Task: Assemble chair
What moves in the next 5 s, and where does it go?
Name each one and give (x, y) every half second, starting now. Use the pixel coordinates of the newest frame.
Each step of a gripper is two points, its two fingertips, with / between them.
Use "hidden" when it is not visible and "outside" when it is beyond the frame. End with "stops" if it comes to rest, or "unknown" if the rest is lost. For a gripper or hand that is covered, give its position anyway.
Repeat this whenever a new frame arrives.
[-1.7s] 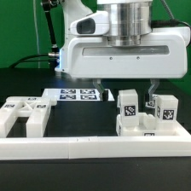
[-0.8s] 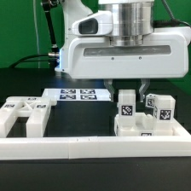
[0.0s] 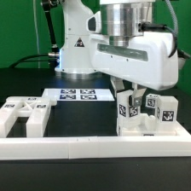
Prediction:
gripper: (123, 100)/(133, 104) (126, 101)/(130, 105) (126, 99)/(131, 108) (117, 99)/(140, 107) (113, 101)/(147, 104) (111, 103)/(147, 103) (117, 103)/(139, 103) (120, 103)/(136, 103) (120, 103)/(133, 106) (124, 102)/(130, 107) (123, 101)/(132, 109)

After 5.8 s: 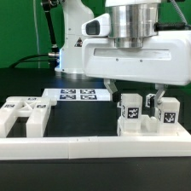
gripper: (119, 102)/(152, 106) (115, 104)/(151, 104) (112, 106)/(148, 104) (121, 106)/(138, 105) (122, 105)/(137, 106) (124, 104)/(134, 108) (124, 104)/(134, 109) (116, 103)/(146, 109) (115, 105)/(150, 106) (111, 107)/(146, 105) (114, 108)/(135, 106)

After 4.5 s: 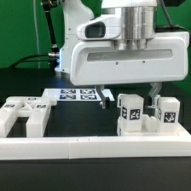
white chair leg: (132, 113) (128, 113) (125, 113) (124, 113) (126, 114) (128, 114) (130, 114) (131, 114) (131, 114) (130, 114) (128, 114)
white chair seat: (148, 129) (145, 129) (143, 129) (143, 129) (145, 129) stops
gripper: (111, 107)/(146, 105) (114, 108)/(135, 106) (117, 107)/(133, 107) (118, 106)/(132, 109) (121, 106)/(132, 110) (123, 106)/(134, 111) (115, 105)/(146, 111) (114, 107)/(150, 109) (112, 109)/(147, 107) (119, 109)/(138, 108) (120, 109)/(136, 109)

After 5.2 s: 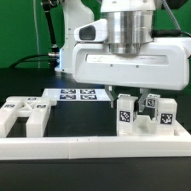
gripper: (120, 109)/(135, 110) (124, 108)/(135, 112) (121, 107)/(137, 113) (115, 107)/(146, 112) (113, 108)/(149, 110) (112, 110)/(147, 108) (113, 111)/(142, 108) (120, 110)/(136, 109) (120, 109)/(136, 111) (124, 108)/(136, 112) (124, 108)/(136, 113)

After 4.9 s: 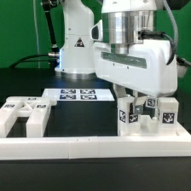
white chair leg: (129, 115) (130, 115) (131, 115) (131, 115) (130, 116) (128, 116) (128, 116) (121, 113) stops
white chair seat: (147, 129) (147, 129) (147, 129) (147, 129) (146, 129) (144, 130) (145, 129) (139, 127) stops
gripper: (125, 108)/(135, 112) (118, 107)/(144, 114) (113, 109)/(148, 111) (111, 110)/(147, 110) (114, 111)/(142, 109) (120, 111)/(135, 110) (120, 110)/(136, 110) (114, 106)/(129, 109) (107, 100)/(140, 103) (108, 94)/(141, 97) (110, 94)/(144, 96)

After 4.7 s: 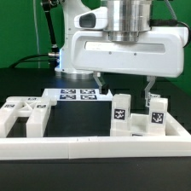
white chair leg: (121, 112) (121, 112) (121, 113) (122, 114) (123, 115) (123, 115) (123, 115) (124, 114) (127, 114) (129, 114) (126, 107)
white chair seat: (138, 127) (138, 127) (138, 128) (140, 128) (141, 129) (141, 129) (141, 129) (142, 128) (143, 128) (145, 129) (142, 124)
gripper: (108, 94)/(141, 98) (108, 97)/(142, 99) (104, 108)/(137, 110) (102, 116)/(136, 119) (103, 117)/(137, 120) (102, 108)/(136, 109) (102, 112)/(136, 113) (104, 122)/(137, 123) (110, 125)/(130, 125) (118, 125)/(120, 125) (115, 119)/(116, 119)

